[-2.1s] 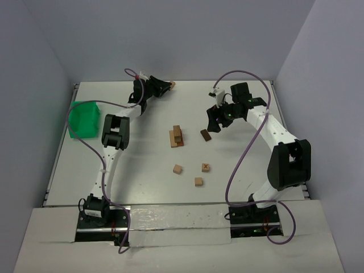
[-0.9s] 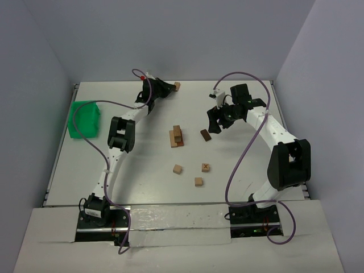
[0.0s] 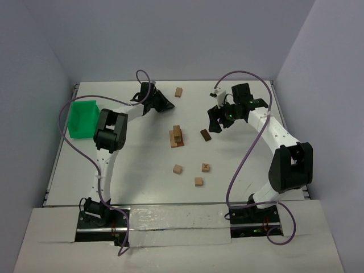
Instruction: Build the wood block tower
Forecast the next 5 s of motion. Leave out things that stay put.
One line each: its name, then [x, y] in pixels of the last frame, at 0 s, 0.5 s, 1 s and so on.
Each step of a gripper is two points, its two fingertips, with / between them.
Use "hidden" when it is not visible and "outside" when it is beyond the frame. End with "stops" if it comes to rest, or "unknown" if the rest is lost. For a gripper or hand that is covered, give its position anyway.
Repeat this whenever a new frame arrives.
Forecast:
left gripper: [173, 107]/[175, 106] [172, 94]/[178, 90] [175, 97]/[183, 95] [174, 99]/[180, 99] [174, 98]/[179, 98] [172, 95]/[176, 93] [149, 84]/[153, 79] [143, 82]/[148, 79] [162, 84]/[166, 80] [181, 96]/[183, 91] [180, 98]/[183, 95]
right gripper: [209, 131]/[221, 132] [209, 132]/[221, 134] [209, 133]/[221, 134] [209, 131]/[220, 133] [209, 127]/[219, 129] [208, 120]/[218, 122] [188, 101]/[198, 101] [178, 103]/[188, 103] [200, 102]/[211, 104] [224, 97]/[237, 102] [228, 97]/[240, 103]

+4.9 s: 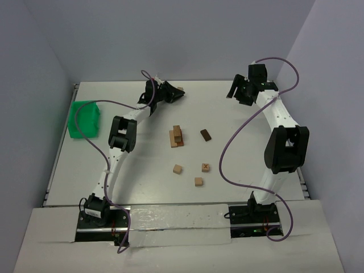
light wood rectangular block: [180, 92] [181, 92] [181, 92] [181, 92] [182, 93] [183, 98] [183, 105] stops
left gripper: [183, 96]/[185, 92] [175, 106]/[177, 104] [167, 89]/[171, 85] [173, 90]/[178, 85] [180, 93]/[185, 88] [181, 97]/[185, 93] [180, 109]/[183, 106] [167, 102]/[173, 100] [174, 100]/[182, 96] [175, 107]/[183, 104] [176, 110]/[182, 108]

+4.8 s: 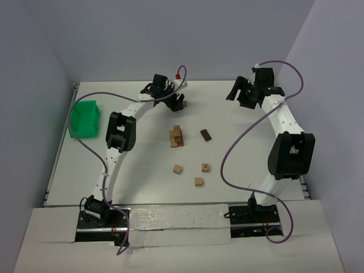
light wood rectangular block: [181, 104] [179, 104] [158, 102] hidden hidden [148, 138] stops
left gripper: [176, 111]/[183, 108] [173, 109]/[177, 107] [154, 110]/[157, 106] [146, 125]/[150, 121] [147, 143]/[152, 141] [146, 141]/[156, 140] [138, 136]/[149, 134] [139, 141]/[149, 139] [142, 148]/[151, 146] [142, 146]/[150, 144] [141, 144]/[149, 141]

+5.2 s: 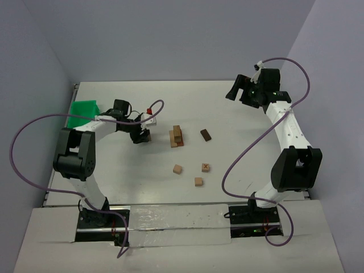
light wood rectangular block: [148, 136] [167, 125] [175, 125] [177, 128] stops
left gripper: [141, 143]/[149, 140] [160, 133]/[168, 130] [167, 133]/[175, 130] [169, 136]/[178, 134] [169, 136]/[179, 134] [169, 136]/[179, 134] [170, 135]/[179, 134] [170, 135]/[179, 134] [169, 136]/[179, 133] [167, 138]/[180, 133] [156, 120]/[170, 118]
right gripper: [226, 97]/[242, 103] [226, 105]/[242, 108] [226, 111]/[241, 113] [226, 113]/[241, 114] [226, 113]/[241, 114] [225, 113]/[241, 114] [225, 113]/[241, 114] [225, 113]/[241, 114] [225, 113]/[241, 114] [225, 113]/[241, 114] [222, 110]/[234, 113]

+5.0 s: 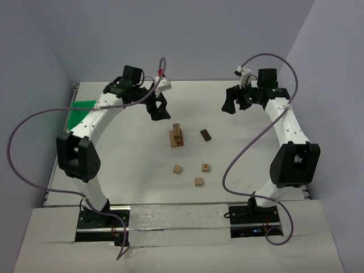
left gripper: [156, 120]/[170, 118] [144, 129]/[158, 125] [139, 133]/[154, 130] [139, 133]/[154, 130] [139, 134]/[154, 131] [137, 131]/[151, 127] [129, 124]/[142, 119] [127, 122]/[140, 117] [125, 120]/[138, 115] stops
right gripper: [222, 110]/[234, 113] [202, 132]/[215, 136] [202, 136]/[214, 139] [202, 138]/[213, 140] [201, 137]/[210, 139] [200, 132]/[209, 135] [184, 121]/[194, 128] [179, 122]/[189, 129] [174, 124]/[184, 130] [171, 126]/[181, 131] [170, 127]/[180, 132]

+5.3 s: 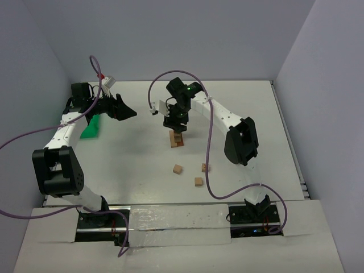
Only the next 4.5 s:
small plain wood cube: [177, 169] [177, 169] [177, 169] [177, 169] [177, 169] [177, 169] [177, 170] [176, 166] [177, 153] [177, 139]
left gripper: [124, 120]/[137, 114] [124, 120]/[137, 114] [124, 120]/[137, 115] [123, 121]/[136, 116] [121, 124]/[134, 118] [137, 142]/[149, 136] [157, 161]/[167, 157] [171, 170]/[179, 166] [172, 157]/[180, 151] [172, 143]/[181, 136]
right gripper: [170, 127]/[180, 132] [170, 129]/[180, 133] [170, 129]/[180, 133] [168, 127]/[181, 132] [169, 118]/[185, 125] [187, 127]/[202, 133] [207, 140]/[221, 144] [220, 149]/[232, 152] stops

